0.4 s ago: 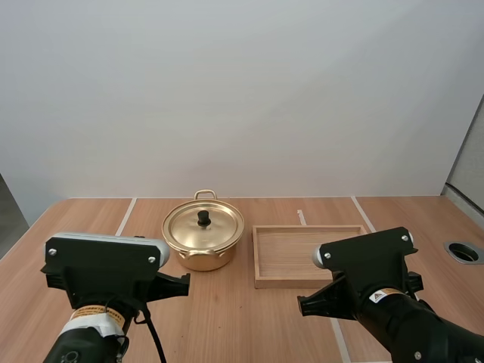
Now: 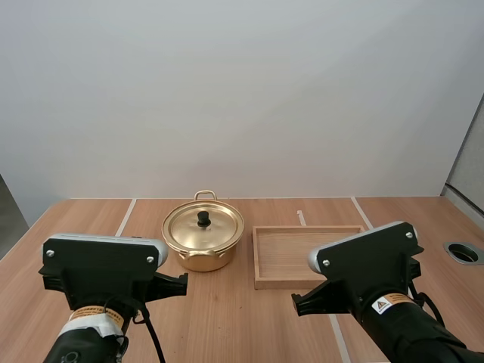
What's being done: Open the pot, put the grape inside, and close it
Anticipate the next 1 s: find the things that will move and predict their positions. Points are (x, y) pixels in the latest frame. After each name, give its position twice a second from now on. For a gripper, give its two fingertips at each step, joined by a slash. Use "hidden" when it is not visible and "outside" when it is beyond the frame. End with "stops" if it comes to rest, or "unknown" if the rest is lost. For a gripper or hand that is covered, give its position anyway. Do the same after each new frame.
robot's left gripper: (138, 243)/(138, 243) (138, 246)/(138, 246) (137, 257)/(137, 257)
robot's right gripper: (331, 257)/(331, 257) (335, 265)/(335, 265) (344, 266)/(344, 266)

